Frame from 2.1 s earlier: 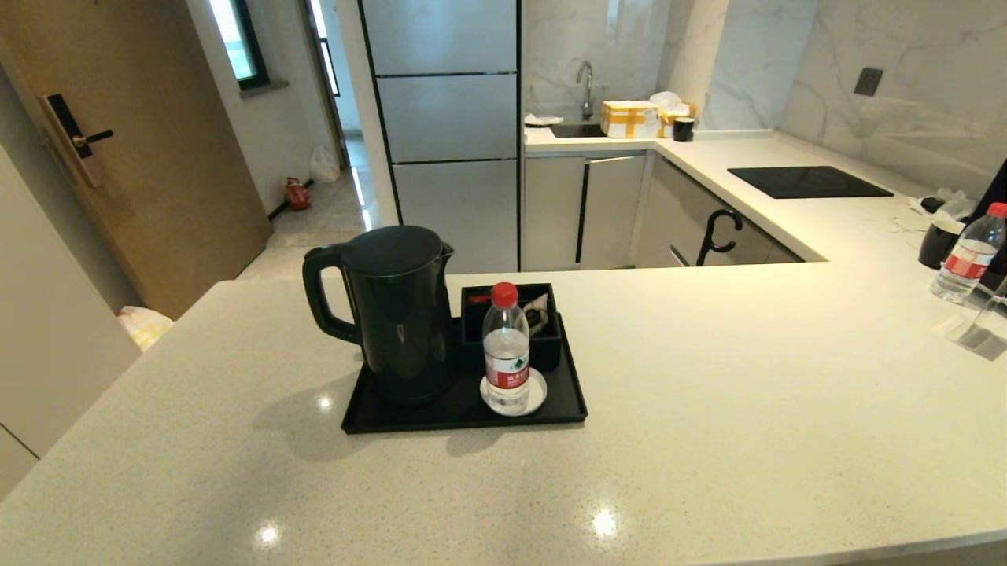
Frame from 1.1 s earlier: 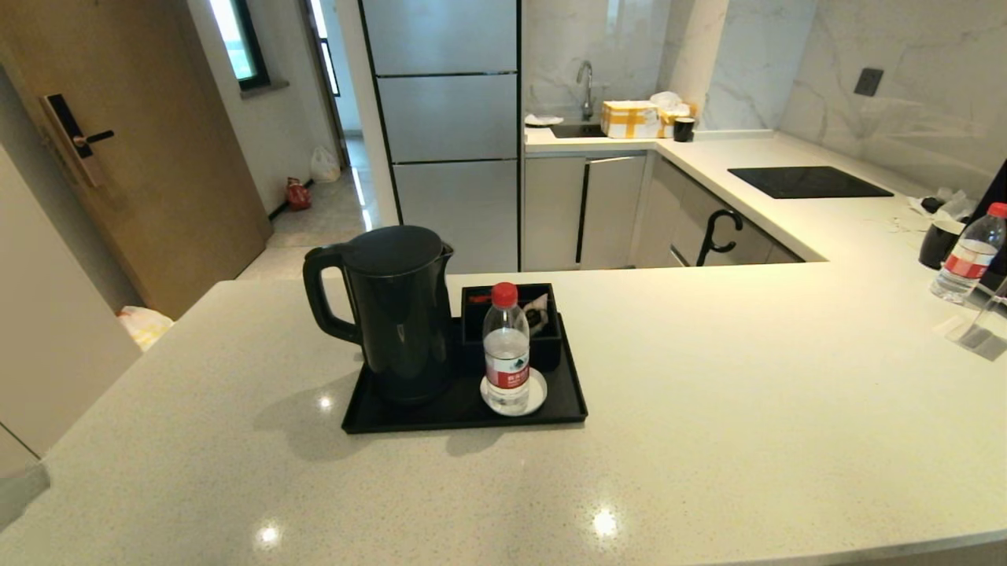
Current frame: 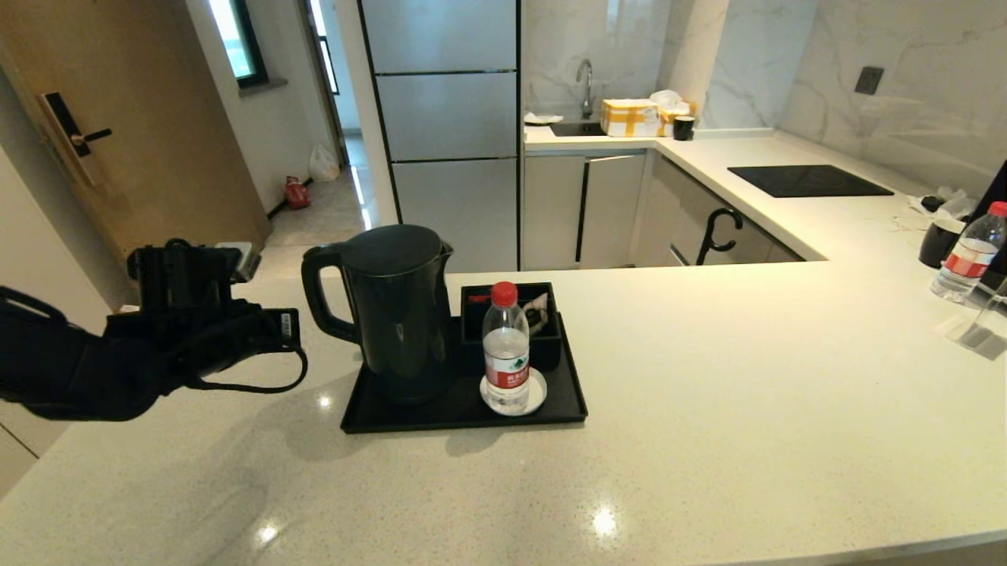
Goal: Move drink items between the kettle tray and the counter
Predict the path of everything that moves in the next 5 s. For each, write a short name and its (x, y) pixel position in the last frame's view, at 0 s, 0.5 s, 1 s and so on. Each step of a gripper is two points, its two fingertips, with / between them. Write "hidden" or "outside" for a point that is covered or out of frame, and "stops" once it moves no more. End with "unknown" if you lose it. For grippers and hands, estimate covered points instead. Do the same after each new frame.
black electric kettle: (390, 311) (392, 311) (392, 311) (393, 310) (396, 307) (402, 303) (392, 289) (363, 278) (307, 293) (246, 319) (229, 337)
robot's left gripper: (277, 320)/(290, 320) (280, 315)/(327, 315) (277, 297)/(338, 297) (280, 281)/(344, 280) (294, 278)/(350, 280) (318, 275)/(340, 276) (313, 255)/(329, 256) (284, 238)/(302, 237) (187, 266)/(208, 262) (140, 307)/(162, 302) (128, 323)/(149, 321)

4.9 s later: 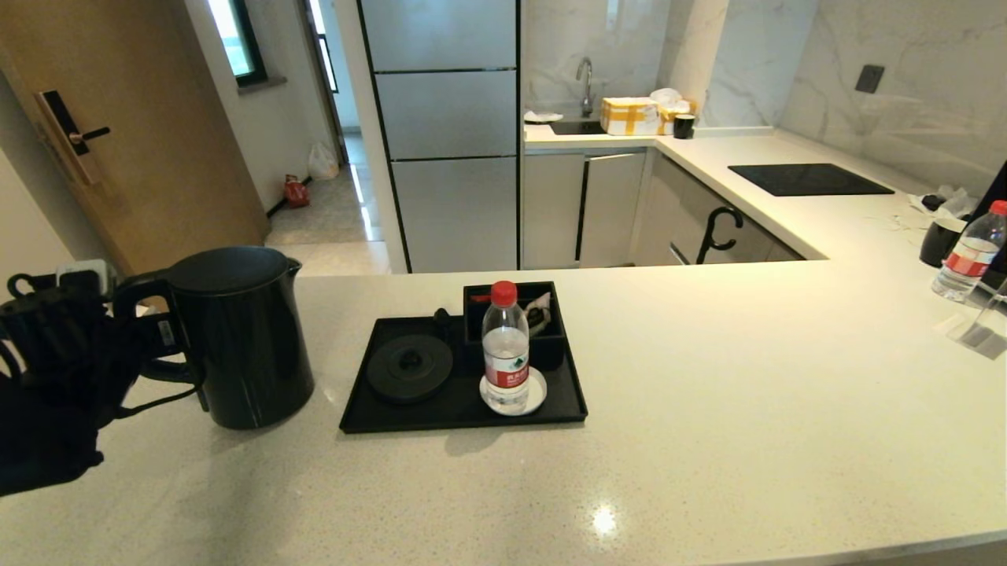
black electric kettle: (231, 335) (221, 343) (211, 343) (213, 343) (217, 342) (225, 340) stops
robot's left gripper: (126, 319)/(148, 316) (128, 345)/(149, 343) (119, 352)/(145, 353) (121, 354)/(147, 354) (126, 346)/(152, 347) (109, 337)/(173, 340) (97, 351)/(178, 350) (84, 358)/(174, 352) (68, 371)/(167, 363) (48, 376)/(155, 367) (69, 381)/(125, 376)

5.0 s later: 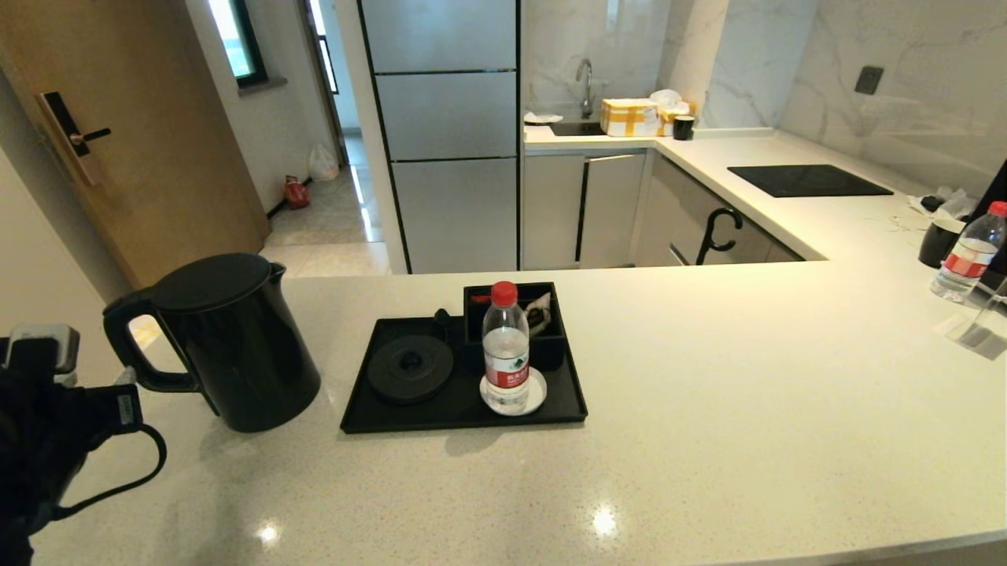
robot's left gripper: (69, 381)/(125, 376) (3, 335)/(8, 334) outside outside outside outside outside outside outside stops

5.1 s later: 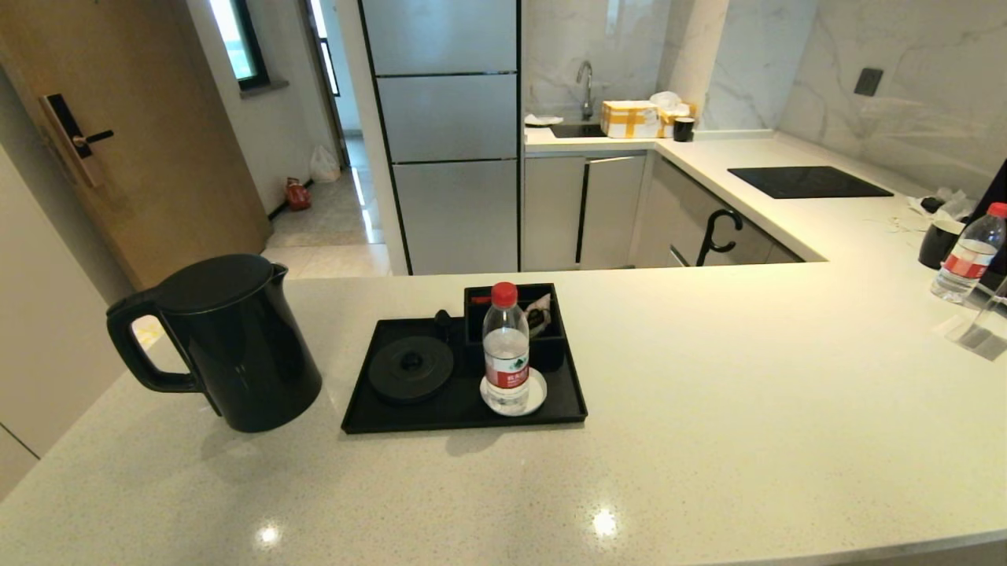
robot's right gripper: outside outside outside outside (965, 386)/(967, 385) (899, 386)/(901, 385) (791, 364)/(793, 363) (726, 368)/(728, 367) (674, 374)/(675, 374) (588, 374)/(590, 373) (546, 388)/(580, 366)

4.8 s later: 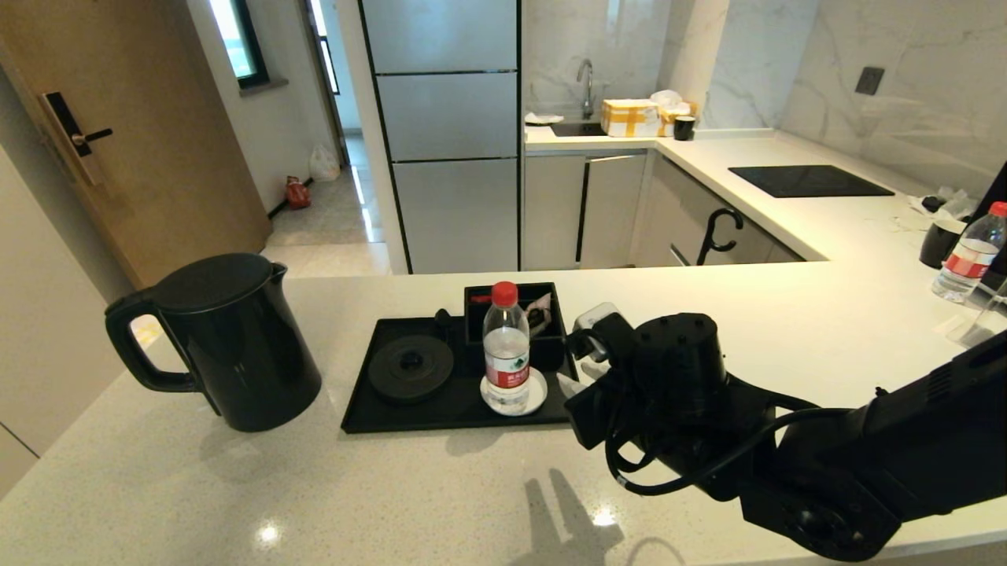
water bottle with red cap: (507, 351) (507, 351) (507, 351) (507, 351) (507, 351) (507, 351) (507, 351) (506, 351) (508, 346) (532, 316) (600, 303)
robot's right gripper: (562, 386)/(581, 373) (531, 389)/(579, 359) (525, 407)/(583, 372) (512, 409)/(574, 372) (492, 401)/(556, 363) (471, 379)/(536, 346) (458, 351)/(525, 325) (464, 339)/(529, 315) (480, 332)/(516, 319) (498, 302)/(532, 291) (606, 263)/(643, 258)

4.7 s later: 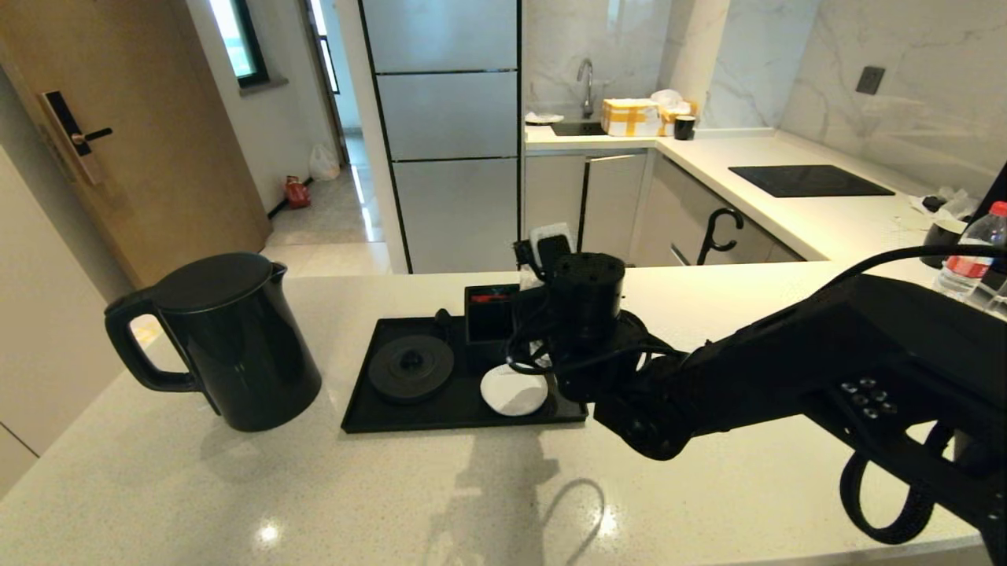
water bottle with red cap: (543, 302) (651, 304) (758, 306) (769, 321) stops
robot's right gripper: (530, 277)/(566, 269) (692, 263)/(731, 263) (752, 275)/(790, 279) (752, 288)/(789, 293) (743, 289)/(797, 295) (739, 290)/(805, 297) (736, 299)/(809, 306) (736, 315)/(817, 323) (756, 316)/(825, 322) (867, 299)/(870, 299) outside

